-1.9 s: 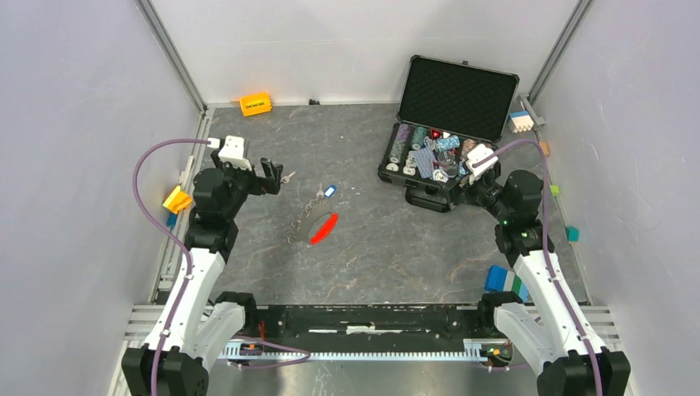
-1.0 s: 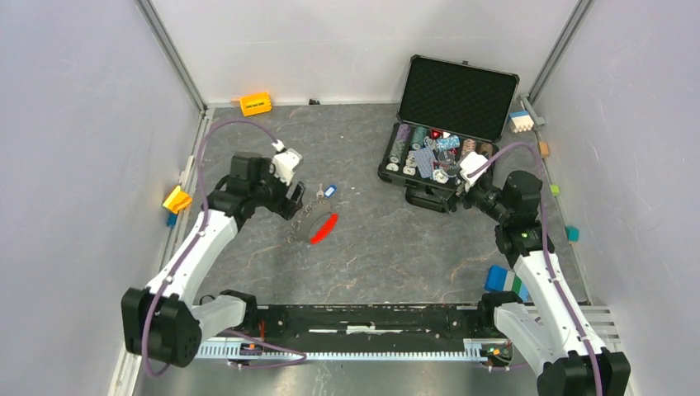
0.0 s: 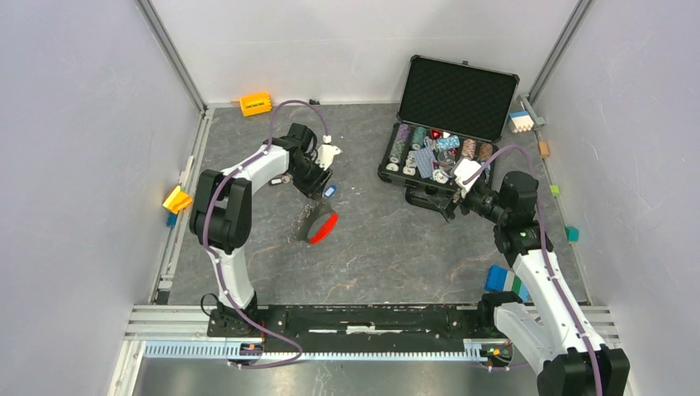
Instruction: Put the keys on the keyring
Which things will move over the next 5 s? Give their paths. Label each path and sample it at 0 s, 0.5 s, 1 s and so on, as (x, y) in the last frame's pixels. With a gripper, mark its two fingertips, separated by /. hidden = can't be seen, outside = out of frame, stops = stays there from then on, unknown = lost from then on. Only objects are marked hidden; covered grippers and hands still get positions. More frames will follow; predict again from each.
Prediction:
large metal keyring with red handle: (314, 223) (314, 223) (314, 223) (314, 223) (315, 222) (319, 220) (325, 210) (343, 225) (363, 235) stops
robot's left gripper: (313, 194)/(320, 200) (319, 196)/(321, 198) (307, 190)/(316, 197) (310, 199)/(318, 204) (315, 203)/(318, 205) (316, 202)/(316, 202) (318, 192)/(318, 192) (338, 213)/(338, 213) (356, 222)/(356, 222) stops
robot's right gripper: (430, 198)/(449, 170) (430, 198)/(449, 171) (429, 199)/(448, 171) (429, 200)/(447, 172) (429, 201)/(447, 173) (429, 202)/(447, 174) (425, 205)/(442, 176) (400, 220)/(406, 186) (377, 238)/(372, 209) (374, 227)/(373, 223) (373, 223)/(373, 223)

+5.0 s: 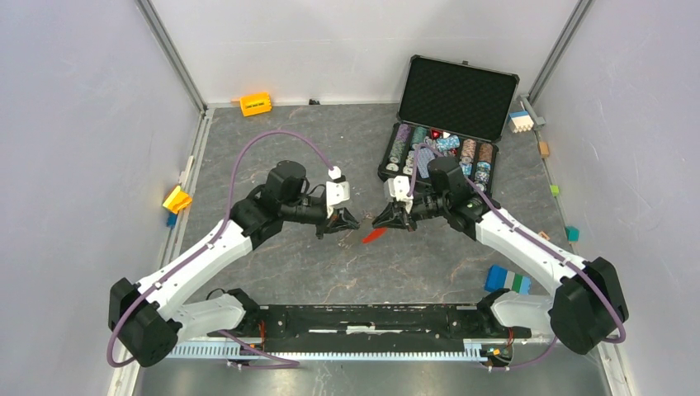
large metal keyring with red handle: (364, 234) (366, 233) (366, 243) (366, 230) (364, 232) (360, 239) (357, 247) (357, 252) (362, 247) stops
robot's right gripper: (374, 223)/(374, 223) (374, 224)/(374, 224) (375, 229)/(374, 218) (376, 222)/(374, 205) (370, 226)/(368, 217) (365, 234)/(363, 227) (364, 234)/(362, 228) (363, 230)/(363, 225) (367, 229)/(365, 222) (368, 238)/(366, 229) (363, 233)/(362, 226)

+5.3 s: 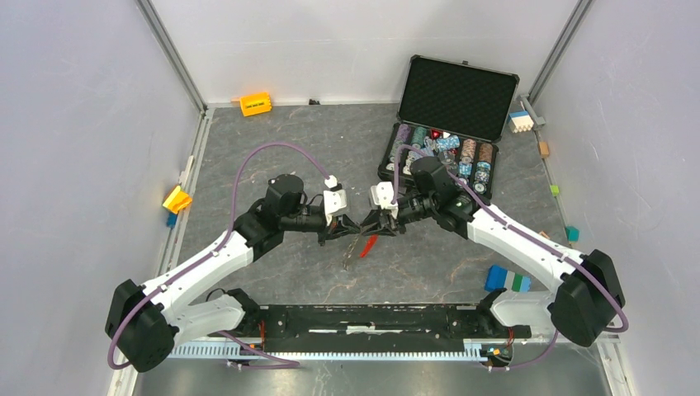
robot's right gripper: (363, 233)/(361, 226) (360, 234)/(359, 229) (361, 235)/(360, 229) (368, 238)/(364, 222) (368, 238)/(364, 221) (369, 245)/(364, 228) (366, 242)/(366, 242) stops

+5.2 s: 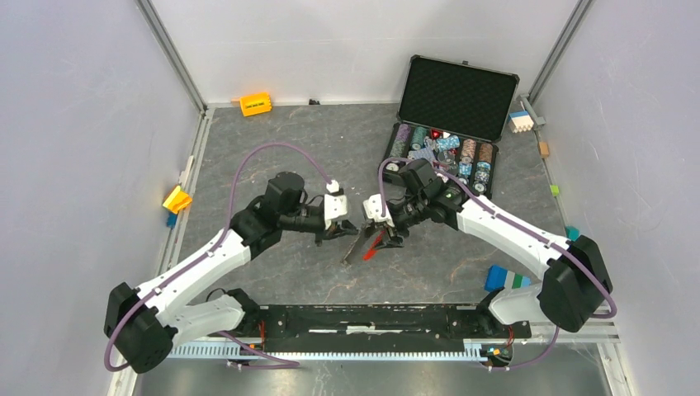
large metal keyring with red handle: (362, 245) (363, 237) (360, 243) (361, 243) (360, 247) (362, 254) (360, 261) (360, 269) stops
robot's left gripper: (358, 231)/(358, 231) (357, 228)/(357, 228) (355, 231)/(355, 231) (359, 233)/(359, 233) (360, 236)/(360, 236) (358, 240)/(358, 240) (354, 240)/(354, 240) (355, 247)/(355, 247) stops
robot's right gripper: (373, 248)/(366, 228) (374, 227)/(370, 200) (377, 227)/(373, 213) (375, 237)/(371, 226) (374, 237)/(370, 226) (370, 236)/(367, 225) (365, 235)/(365, 235) (365, 240)/(365, 240) stops

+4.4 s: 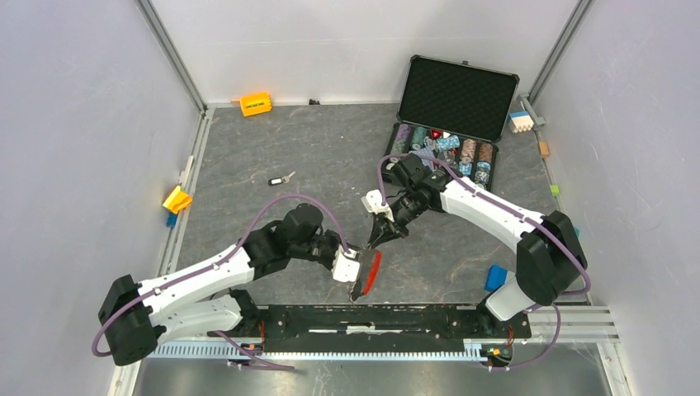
large metal keyring with red handle: (364, 275) (362, 273) (363, 273) (363, 274) (364, 275) (364, 263) (362, 251) stops
robot's left gripper: (360, 249)/(360, 249) (359, 249)/(359, 249) (359, 252)/(359, 252) (361, 252)/(361, 252) (362, 254)/(362, 254) (364, 254)/(364, 254) (361, 241)/(361, 241) (364, 232)/(364, 232) stops
robot's right gripper: (369, 245)/(369, 245) (368, 243)/(368, 243) (368, 243)/(368, 243) (369, 245)/(369, 245) (368, 245)/(368, 245) (369, 247)/(368, 244) (375, 241)/(369, 221) (380, 241)/(376, 231) (375, 242)/(372, 233) (369, 238)/(367, 230) (366, 235)/(366, 233)

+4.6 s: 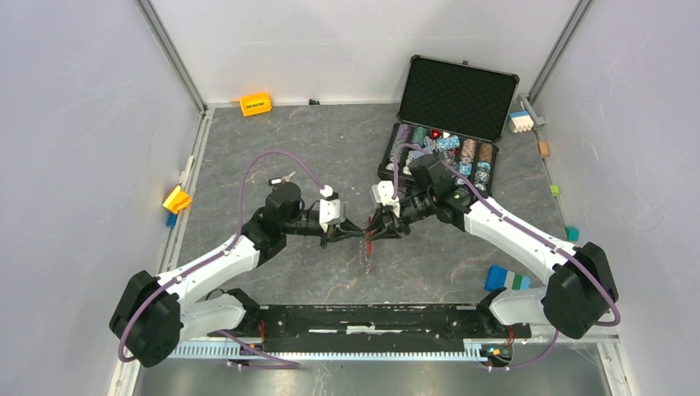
robot's left gripper: (364, 233)/(364, 233) (364, 233)/(364, 233) (364, 234)/(364, 234) (363, 239)/(363, 239) (364, 238)/(364, 238) (365, 230)/(365, 230) (367, 233)/(367, 233) (371, 230)/(371, 230) (373, 227)/(373, 227) stops
robot's right gripper: (368, 238)/(366, 232) (366, 234)/(366, 233) (366, 233)/(366, 233) (367, 236)/(367, 236) (368, 236)/(368, 233) (371, 237)/(369, 230) (370, 237)/(369, 233) (372, 236)/(371, 234) (374, 233)/(374, 233) (375, 229)/(375, 229) (378, 225)/(378, 225)

